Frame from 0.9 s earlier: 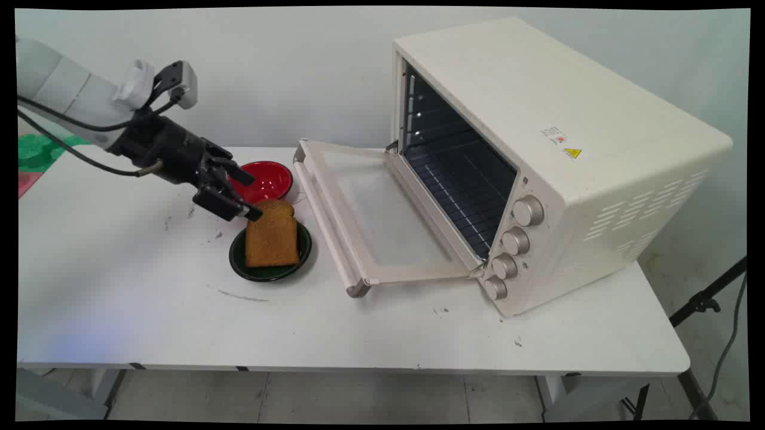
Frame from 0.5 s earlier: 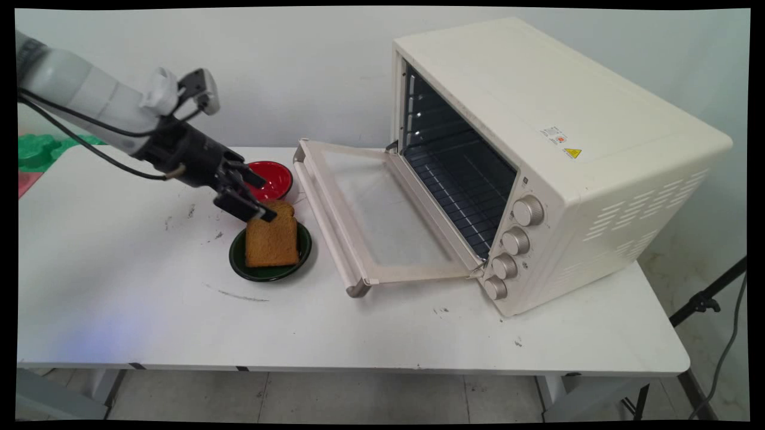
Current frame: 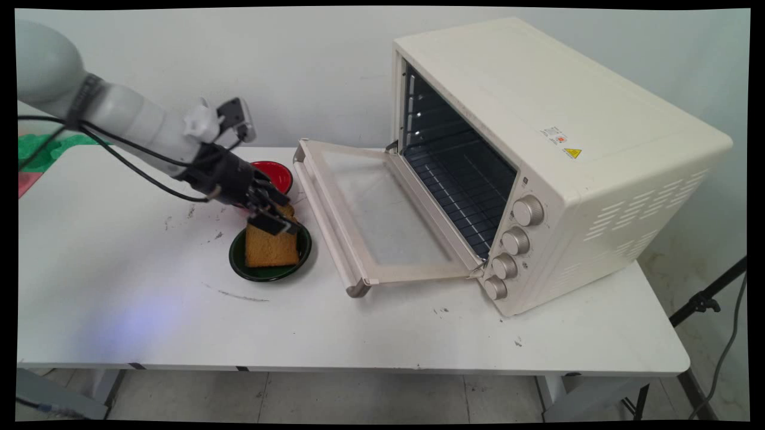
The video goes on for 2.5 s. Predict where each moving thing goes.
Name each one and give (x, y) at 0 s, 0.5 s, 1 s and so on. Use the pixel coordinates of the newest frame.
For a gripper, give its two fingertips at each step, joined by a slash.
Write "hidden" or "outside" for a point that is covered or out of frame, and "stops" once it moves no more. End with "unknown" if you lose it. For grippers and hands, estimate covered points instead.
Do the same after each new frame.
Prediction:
cream oven door with glass window: (378, 210) (378, 210) (379, 207) (384, 199) (393, 186) (403, 174)
robot gripper: (294, 231)/(287, 202) (312, 232)/(314, 224) (331, 232)/(333, 226) (348, 222)/(351, 216) (368, 201)/(371, 196) (385, 182)/(388, 177)

